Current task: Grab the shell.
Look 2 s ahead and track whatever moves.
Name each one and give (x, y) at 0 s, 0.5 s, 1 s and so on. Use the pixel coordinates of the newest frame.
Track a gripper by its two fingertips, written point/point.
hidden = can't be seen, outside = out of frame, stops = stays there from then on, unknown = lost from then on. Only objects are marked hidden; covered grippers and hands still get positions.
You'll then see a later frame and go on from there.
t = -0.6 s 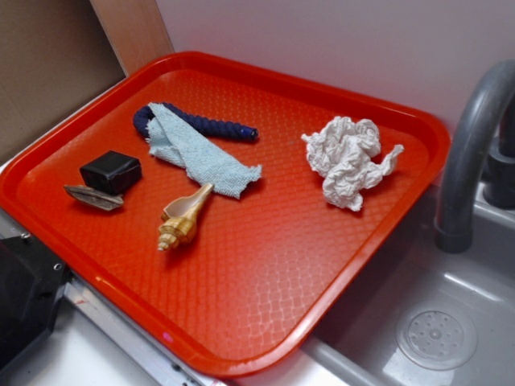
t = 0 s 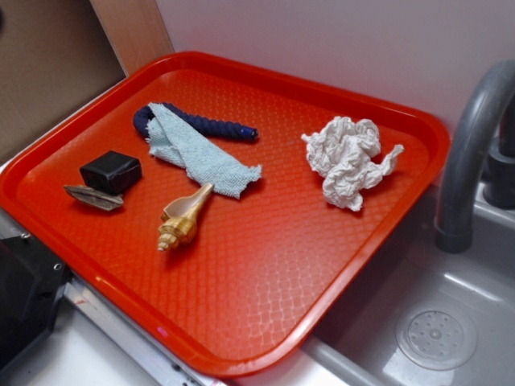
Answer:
tan spiral seashell: (183, 220) (183, 220) (186, 218) (195, 217) (204, 217)
robot's right gripper: outside (69, 121)/(121, 132) (157, 207)/(207, 232) (188, 230)/(234, 259) (187, 228)/(226, 254)

